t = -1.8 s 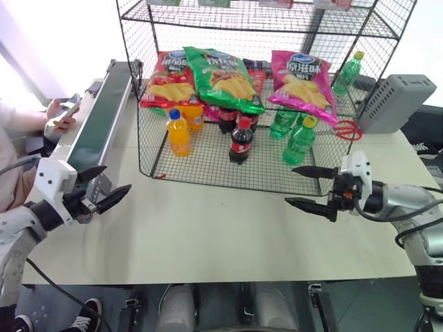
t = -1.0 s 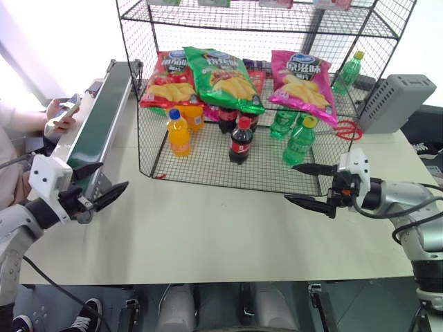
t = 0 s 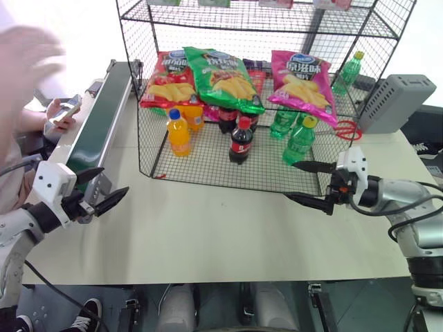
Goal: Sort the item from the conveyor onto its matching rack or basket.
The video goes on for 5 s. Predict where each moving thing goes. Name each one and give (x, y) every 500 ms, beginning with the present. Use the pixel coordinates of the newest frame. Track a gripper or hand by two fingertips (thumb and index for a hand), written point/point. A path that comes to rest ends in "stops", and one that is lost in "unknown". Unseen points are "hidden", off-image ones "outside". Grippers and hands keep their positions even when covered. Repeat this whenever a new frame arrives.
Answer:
pink chip bag: (302, 85) (302, 85) (254, 90) (168, 84) (138, 55) (108, 26) (114, 58) (107, 83) (101, 106) (92, 128) (79, 156)
left gripper: (105, 168)/(129, 187) (108, 169)/(132, 188) (108, 169)/(132, 189) (108, 169)/(132, 189) (109, 170)/(133, 190) (110, 170)/(134, 190) (108, 176)/(132, 196) (103, 177)/(127, 197) (85, 177)/(112, 200) (56, 195)/(82, 223) (40, 202)/(64, 230)
right gripper: (291, 165)/(283, 194) (291, 165)/(283, 193) (291, 164)/(283, 192) (291, 163)/(282, 192) (290, 162)/(281, 191) (288, 160)/(280, 190) (282, 160)/(274, 190) (275, 159)/(268, 189) (253, 162)/(247, 190) (231, 165)/(226, 198) (226, 164)/(222, 199)
hand on the right: (61, 68)/(62, 50) (260, 57)/(281, 44) (243, 55)/(264, 55) (176, 30)/(200, 33) (135, 24)/(146, 22) (94, 19)/(91, 10) (80, 67)/(79, 60) (43, 104)/(45, 92) outside outside outside

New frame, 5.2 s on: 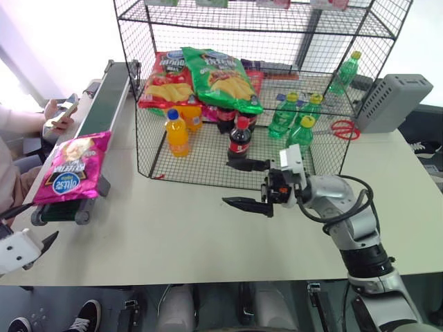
pink chip bag: (73, 168) (60, 204) (62, 183) (99, 180) (136, 178) (166, 171) (202, 156) (238, 142) (298, 111) (335, 61) (310, 80)
left gripper: (35, 203)/(59, 231) (50, 202)/(65, 237) (47, 197)/(53, 204) (79, 185)/(84, 190) (110, 173)/(116, 175) (134, 157)/(139, 158) (142, 155)/(146, 159) (150, 152)/(153, 160) (164, 147)/(167, 158) (181, 142)/(189, 160) (176, 145)/(188, 165)
right gripper: (226, 163)/(221, 199) (228, 163)/(223, 199) (229, 163)/(225, 198) (228, 170)/(231, 205) (228, 178)/(238, 213) (228, 185)/(242, 221) (250, 181)/(258, 207) (271, 177)/(274, 192) (309, 160)/(308, 166) (343, 101)/(341, 106) (342, 94)/(341, 98)

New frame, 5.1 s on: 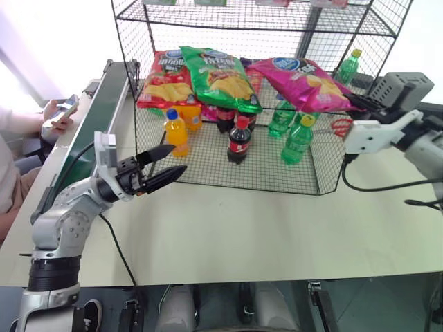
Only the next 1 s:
pink chip bag: (305, 84) (310, 69) (299, 74)
right gripper: (342, 93)/(341, 96) (345, 82)/(343, 86) (332, 87)/(328, 93)

